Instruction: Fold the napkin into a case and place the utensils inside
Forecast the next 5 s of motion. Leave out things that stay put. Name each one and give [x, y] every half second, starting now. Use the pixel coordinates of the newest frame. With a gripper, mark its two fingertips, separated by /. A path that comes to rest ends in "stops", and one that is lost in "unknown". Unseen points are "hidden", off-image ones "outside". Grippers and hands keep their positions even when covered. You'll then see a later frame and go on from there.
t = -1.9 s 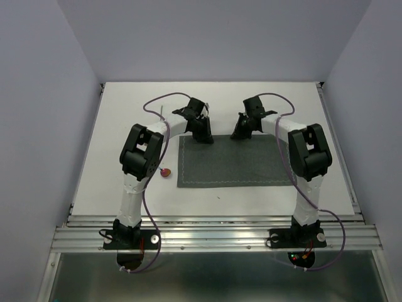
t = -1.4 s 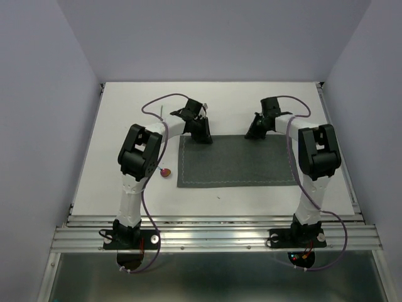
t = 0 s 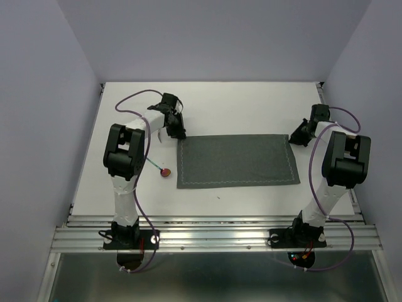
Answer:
dark gray cloth napkin: [237, 161] [237, 161] [237, 161] [237, 161] [237, 161] [240, 160] [240, 160] [234, 160] [231, 160] [228, 160] [227, 160]
robot's left gripper: [183, 138]/[186, 137] [181, 135]/[184, 134] [183, 135]/[186, 135] [177, 147]/[179, 147] [174, 158]/[177, 158] [187, 158]/[190, 158] [203, 157]/[206, 156] [204, 157]/[207, 156] [204, 157]/[207, 156] [204, 157]/[207, 157] [198, 162]/[201, 161]
robot's right gripper: [289, 141]/[289, 141] [289, 140]/[291, 141] [291, 154]/[300, 161] [290, 160]/[294, 162] [292, 158]/[292, 158] [285, 144]/[285, 144] [258, 142]/[258, 142] [228, 147]/[228, 147] [213, 147]/[213, 147] [206, 150]/[206, 150] [205, 151]/[205, 151]

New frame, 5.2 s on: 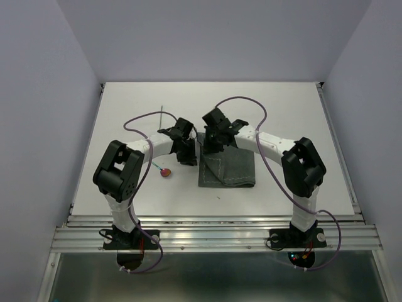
robot's left gripper: [193, 164]/[196, 164] [187, 163]/[190, 163] [187, 163]/[190, 162] [186, 162]/[189, 162] [185, 163]/[188, 162] [178, 155]/[181, 155] [196, 155]/[199, 154] [202, 163]/[204, 162] [201, 164]/[204, 164] [207, 143]/[210, 143] [204, 140]/[206, 139]
robot's right gripper: [204, 151]/[204, 151] [203, 152]/[203, 152] [194, 155]/[203, 156] [224, 162]/[225, 163] [215, 169]/[216, 169] [202, 171]/[202, 171] [230, 159]/[230, 160] [244, 181]/[244, 181] [251, 177]/[251, 177] [254, 174]/[254, 174] [256, 135]/[256, 135]

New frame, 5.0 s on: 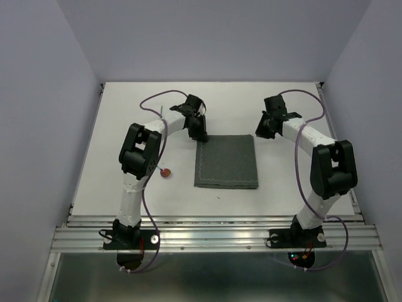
robot's left gripper: [204, 140]/[207, 140] [200, 138]/[203, 138] [200, 138]/[203, 138] [200, 138]/[202, 138] [200, 138]/[202, 138] [200, 138]/[202, 138] [200, 138]/[202, 138] [199, 140]/[201, 139] [197, 140]/[200, 140] stops
robot's right gripper: [257, 135]/[257, 135] [248, 135]/[248, 135] [239, 129]/[239, 129] [243, 134]/[243, 134] [246, 169]/[246, 169] [249, 167]/[249, 167] [248, 176]/[248, 176] [249, 180]/[249, 180] [245, 134]/[245, 134] [240, 133]/[240, 133] [236, 125]/[237, 126]

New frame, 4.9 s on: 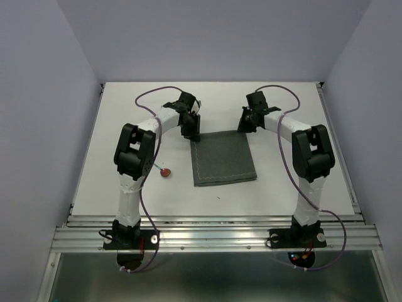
robot's left gripper: [196, 140]/[200, 140] [173, 124]/[178, 123] [157, 138]/[164, 136] [157, 140]/[164, 138] stops
robot's right gripper: [238, 130]/[238, 130] [204, 151]/[210, 150] [192, 178]/[201, 174] [194, 179]/[199, 177] [195, 181]/[199, 179] [197, 179]/[197, 179] [203, 161]/[203, 161] [219, 142]/[219, 142] [230, 138]/[230, 138] [231, 137]/[231, 137] [234, 135]/[234, 135]

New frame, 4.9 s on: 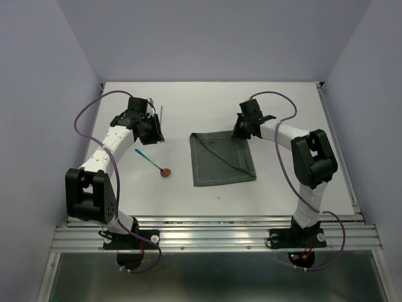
robot's left gripper: [157, 141]/[164, 140] [157, 141]/[164, 140] [157, 142]/[164, 140] [177, 142]/[180, 142] [201, 133]/[201, 133] [201, 140]/[201, 140] [198, 137]/[198, 137] [195, 136]/[195, 136] [194, 135]/[194, 135] [188, 133]/[188, 133] [195, 126]/[195, 126]
robot's right gripper: [233, 135]/[233, 135] [234, 133]/[234, 133] [233, 133]/[235, 134] [240, 132]/[248, 135] [241, 157]/[241, 158] [246, 167]/[246, 167] [247, 160]/[247, 160] [238, 139]/[238, 139] [238, 133]/[238, 133] stops

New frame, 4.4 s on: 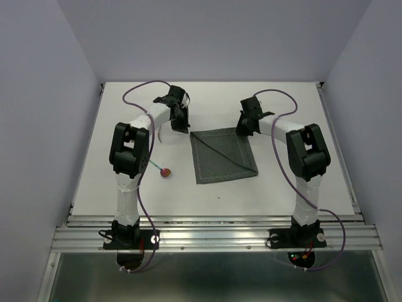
robot's left gripper: [188, 133]/[188, 133] [194, 126]/[194, 126] [195, 130]/[195, 130] [195, 134]/[195, 134] [192, 122]/[192, 122] [188, 121]/[188, 121] [186, 130]/[186, 130] [183, 134]/[183, 134] [181, 139]/[181, 139] [178, 142]/[178, 142] [180, 143]/[180, 143]
robot's right gripper: [239, 132]/[239, 132] [238, 132]/[238, 132] [238, 132]/[238, 132] [239, 133]/[239, 133] [247, 126]/[247, 126] [246, 162]/[246, 162] [247, 167]/[247, 167] [247, 164]/[247, 164] [249, 168]/[252, 169] [258, 165]/[260, 166] [251, 168]/[251, 168]

